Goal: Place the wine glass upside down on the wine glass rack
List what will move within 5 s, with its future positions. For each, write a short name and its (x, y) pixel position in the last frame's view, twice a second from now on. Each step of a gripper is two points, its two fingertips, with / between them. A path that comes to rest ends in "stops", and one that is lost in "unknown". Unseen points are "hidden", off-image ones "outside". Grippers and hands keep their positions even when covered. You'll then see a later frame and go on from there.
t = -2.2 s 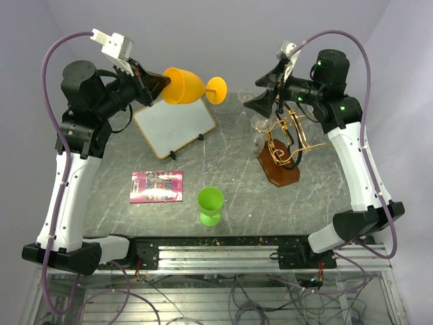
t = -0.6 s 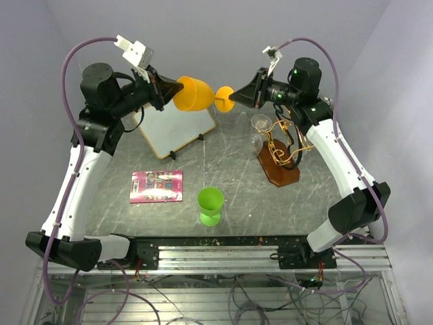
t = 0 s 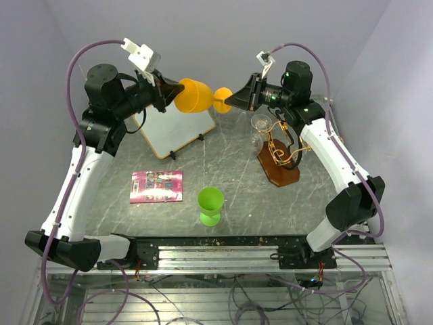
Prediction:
orange plastic wine glass: (200, 97) (215, 95) (250, 93) (306, 96) (361, 99) (368, 121) (352, 132) (341, 136) (330, 141) (320, 146) (321, 151)
robot's left gripper: (185, 86)/(185, 86) (182, 87)/(189, 92) (166, 87)/(184, 104) (148, 90)/(172, 105) (144, 93)/(167, 107) (145, 93)/(167, 107) (145, 95)/(167, 108) (146, 97)/(167, 110) (147, 98)/(168, 111) stops
robot's right gripper: (225, 101)/(226, 101) (233, 95)/(234, 95) (272, 79)/(272, 78) (348, 71)/(349, 70) (401, 96)/(403, 96) (394, 116)/(396, 116) (377, 115)/(377, 115) (357, 116)/(358, 115) (338, 121)/(339, 120) (332, 122)/(332, 121) (334, 127)/(335, 126)

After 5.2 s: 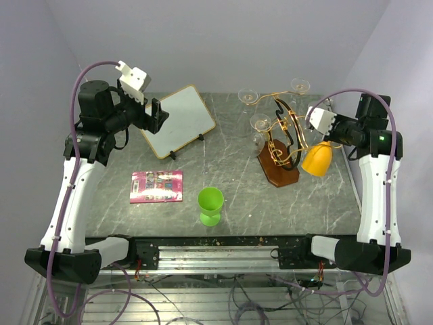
robot's left gripper: (148, 101)/(169, 114) (148, 101)/(169, 114) (149, 101)/(169, 114) (148, 101)/(169, 114) (149, 102)/(169, 116) (149, 102)/(169, 116) (149, 102)/(169, 116) (148, 104)/(169, 118) (149, 106)/(169, 121) (150, 110)/(170, 125) (175, 133)/(187, 150)
robot's right gripper: (336, 129)/(336, 128) (339, 133)/(339, 132) (343, 135)/(344, 134) (346, 132)/(347, 131) (346, 133)/(346, 132) (342, 131)/(343, 130) (337, 136)/(337, 134) (336, 139)/(337, 137) (334, 142)/(336, 138) (326, 142)/(331, 133) (319, 132)/(327, 121)

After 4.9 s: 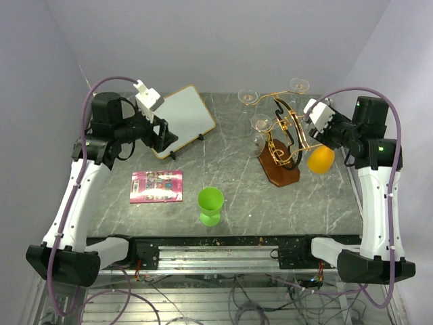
green plastic wine glass: (210, 206) (210, 206) (210, 206) (210, 206) (209, 208) (204, 200) (189, 166) (183, 141) (178, 117) (177, 104) (175, 105)
robot's left gripper: (164, 123)/(179, 138) (194, 166)/(200, 184) (207, 184)/(209, 200) (212, 189)/(212, 195) (211, 192)/(211, 192) (205, 185)/(205, 185) (177, 154)/(177, 154) (162, 134)/(162, 134) (157, 110)/(157, 110) (155, 97)/(155, 97) (153, 97)/(153, 97)
robot's right gripper: (320, 133)/(327, 123) (318, 127)/(329, 115) (318, 127)/(329, 116) (316, 129)/(327, 118) (316, 130)/(327, 119) (321, 118)/(333, 106) (296, 104)/(307, 92) (261, 109)/(269, 97) (230, 122)/(236, 111) (207, 121)/(213, 115) (202, 112)/(206, 110)

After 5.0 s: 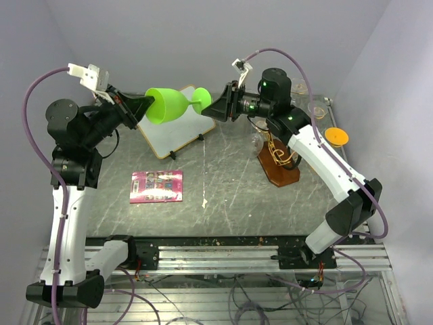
green plastic wine glass: (175, 105) (174, 106) (174, 107) (185, 108) (211, 125) (238, 148) (253, 154) (266, 156) (273, 159) (276, 164) (279, 170)
robot's left gripper: (153, 97)/(153, 97) (152, 98)/(152, 98) (152, 99)/(152, 99) (144, 101)/(159, 108) (131, 110)/(156, 123) (130, 122)/(155, 135) (134, 123)/(158, 137) (141, 127)/(163, 140) stops
robot's right gripper: (202, 112)/(205, 110) (202, 107)/(204, 106) (201, 106)/(202, 106) (211, 101)/(212, 101) (241, 107)/(241, 106) (263, 128)/(263, 127) (269, 131)/(269, 130) (281, 135)/(281, 134) (289, 138)/(289, 137) (295, 141)/(295, 140) (294, 148)/(294, 147)

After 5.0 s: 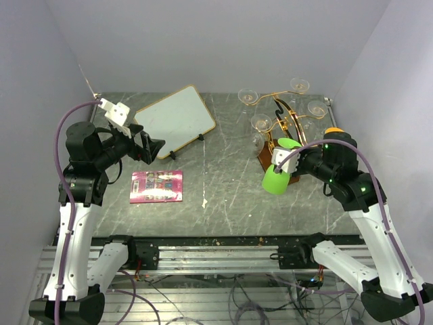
green plastic wine glass: (279, 170) (277, 173) (274, 174) (271, 174) (270, 170) (273, 169) (271, 169) (271, 170) stops
robot's right gripper: (294, 148)/(294, 147) (291, 151)/(291, 150) (288, 151)/(288, 150) (285, 151)/(285, 149) (285, 147)/(285, 146) (287, 146)/(288, 145) (286, 147)/(286, 146) (285, 147)/(286, 146) (287, 148)/(287, 146) stops

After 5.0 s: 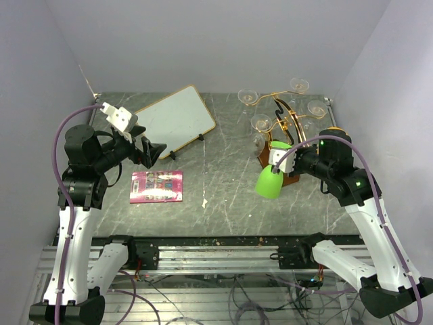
robot's left gripper: (146, 129)/(166, 144) (146, 129)/(165, 145) (146, 130)/(166, 146) (146, 130)/(166, 146) (146, 130)/(166, 146) (143, 129)/(164, 145) (129, 126)/(154, 138) (109, 124)/(138, 132) (102, 126)/(132, 131) (104, 131)/(133, 135) (95, 131)/(125, 133)
robot's right gripper: (289, 150)/(289, 149) (290, 151)/(290, 148) (290, 151)/(291, 148) (292, 152)/(293, 148) (294, 154)/(295, 148) (298, 156)/(300, 146) (301, 155)/(314, 129) (304, 137)/(328, 115) (317, 117)/(350, 109) (323, 116)/(357, 112) (331, 122)/(366, 120)

